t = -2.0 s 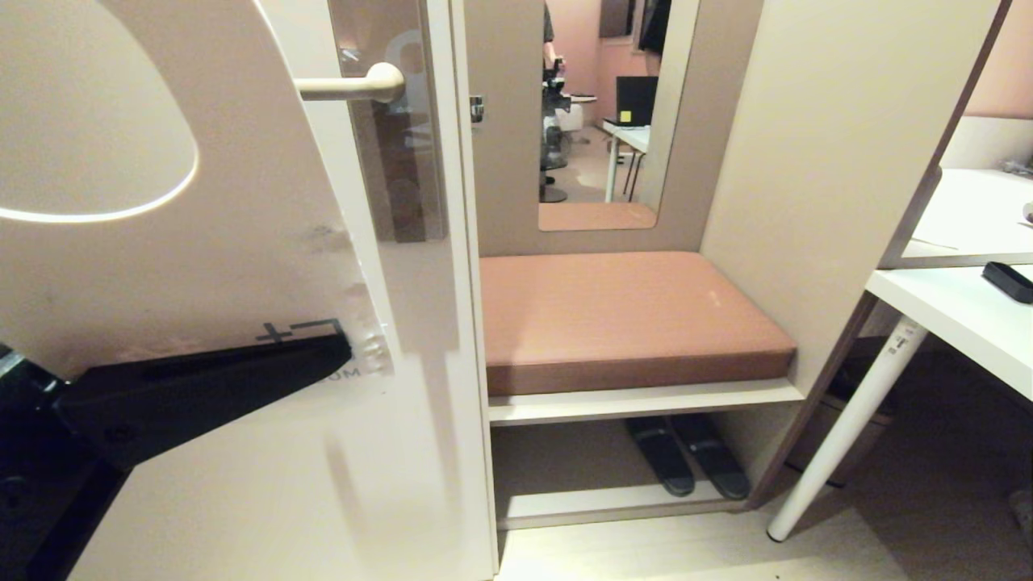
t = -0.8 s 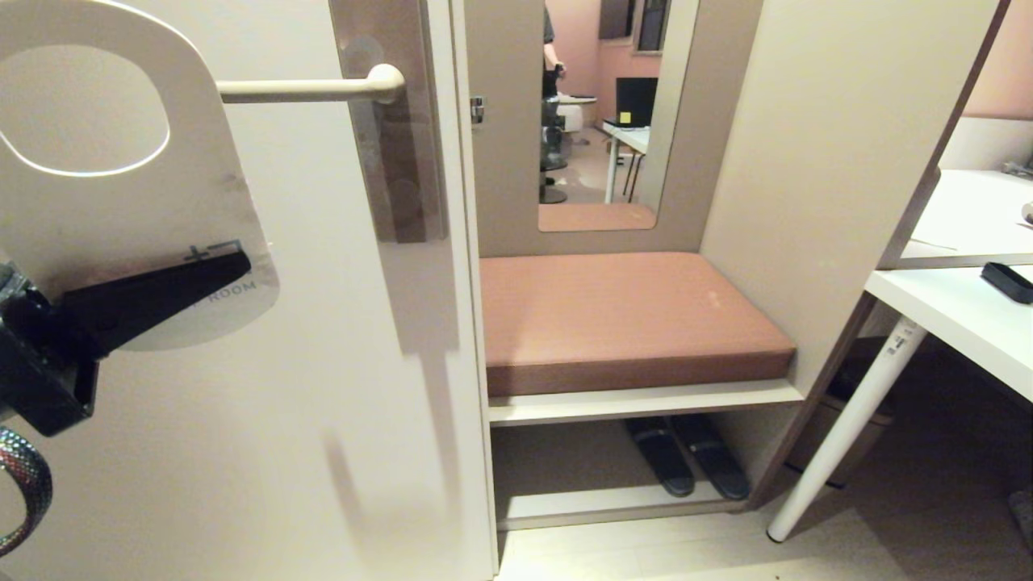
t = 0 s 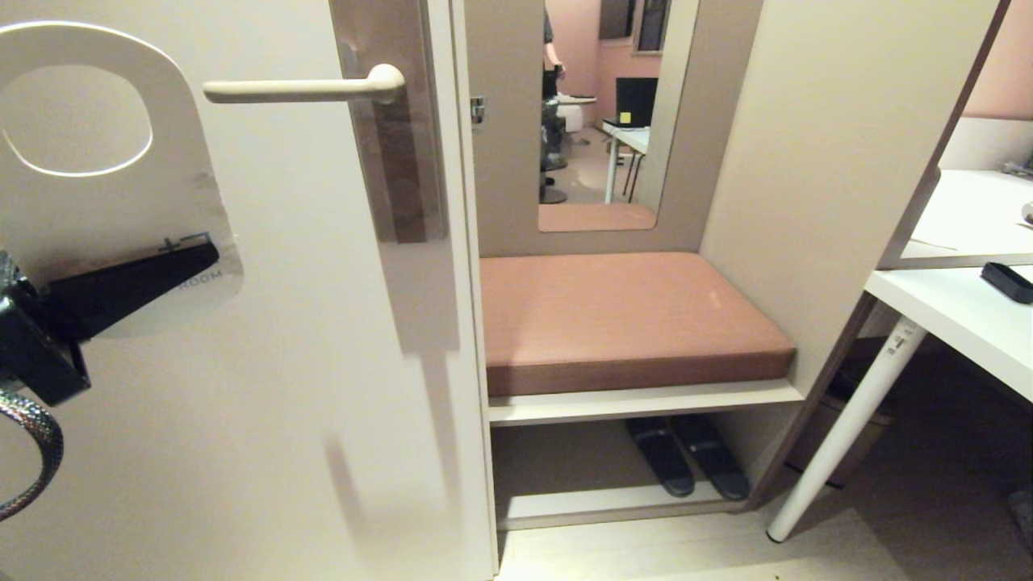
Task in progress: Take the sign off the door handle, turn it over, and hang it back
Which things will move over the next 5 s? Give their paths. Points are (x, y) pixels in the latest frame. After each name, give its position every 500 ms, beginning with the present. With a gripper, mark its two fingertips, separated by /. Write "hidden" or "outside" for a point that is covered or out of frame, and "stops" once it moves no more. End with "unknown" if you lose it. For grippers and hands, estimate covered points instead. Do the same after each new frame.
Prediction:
door hanger sign: (108, 181) (110, 151) (113, 119) (101, 144) (115, 173) (134, 167) (150, 165) (172, 152) (186, 136) (218, 133) (258, 134)
robot's left gripper: (204, 250)/(211, 254) (195, 219)/(202, 221) (187, 188)/(195, 189) (163, 209)/(173, 210) (165, 230)/(175, 230) (180, 225)/(190, 224) (182, 215)/(192, 214) (202, 210)/(212, 207) (219, 194)/(229, 191) (252, 191)/(262, 186) (288, 193)/(299, 189)

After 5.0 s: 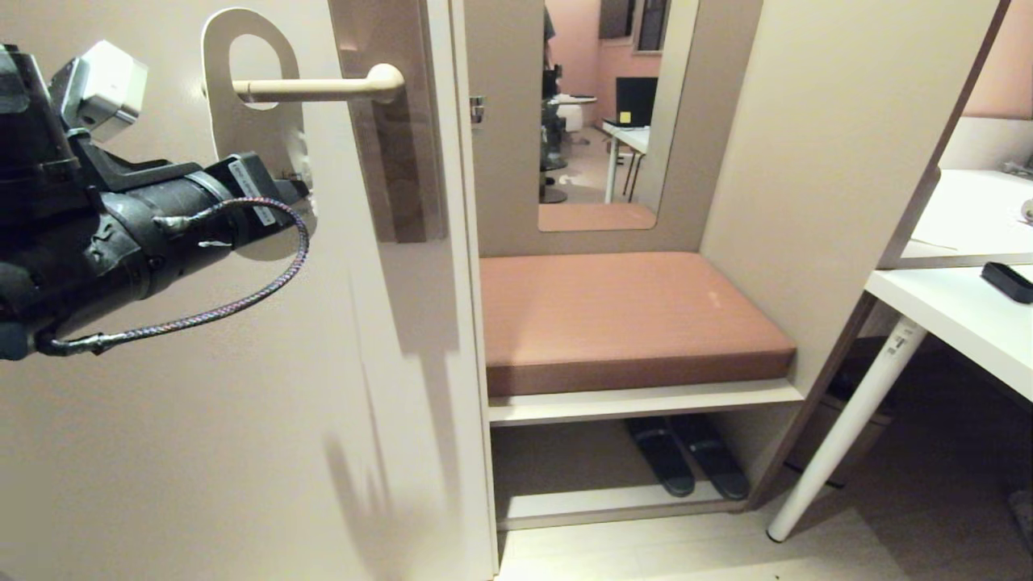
door hanger sign: (258, 134) (284, 144) (311, 153) (329, 159) (337, 169) (334, 172) (322, 174) (340, 163) stops
robot's left gripper: (288, 193)/(299, 189) (319, 203)/(330, 199) (342, 213)/(353, 209) (350, 211)/(361, 206) (357, 224)/(368, 220) (358, 228)/(368, 224) (354, 235)/(365, 231) (345, 246)/(379, 235) (331, 244)/(398, 221) (294, 271)/(377, 246) (247, 290)/(339, 264)

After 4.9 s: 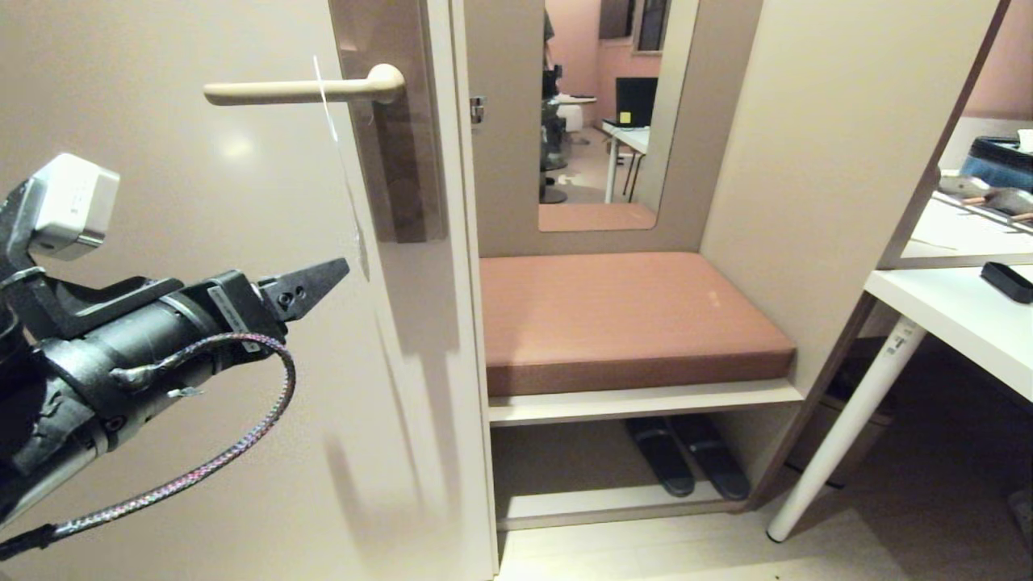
door hanger sign: (342, 168) (341, 168) (342, 168) (340, 168) (364, 164) (376, 162) stops
robot's left gripper: (250, 290)/(341, 265) (252, 278)/(325, 258) (289, 260)/(290, 259) (325, 209)/(327, 209) (369, 193)/(371, 193) (386, 188)/(388, 187) (401, 175)/(402, 174) (407, 173)/(409, 173) (410, 174)/(412, 173) (415, 164)/(417, 163) (411, 160)/(413, 159)

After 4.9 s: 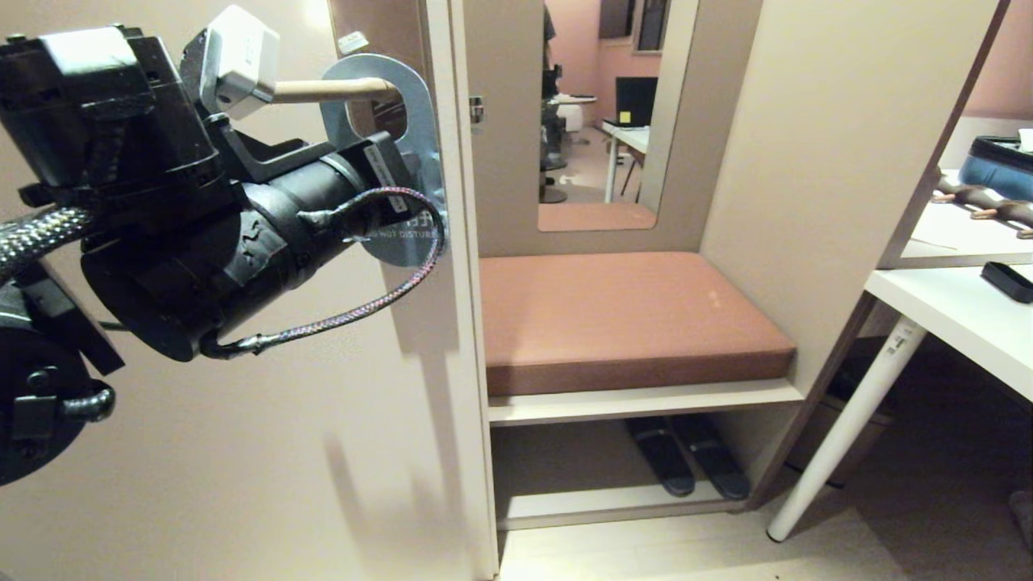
robot's left gripper: (413, 161)/(415, 160) (388, 174)/(390, 173) (344, 215)/(346, 215) (261, 252)/(263, 252) (171, 288)/(173, 288) (101, 365)/(104, 364) (31, 484)/(33, 484) outside outside stops

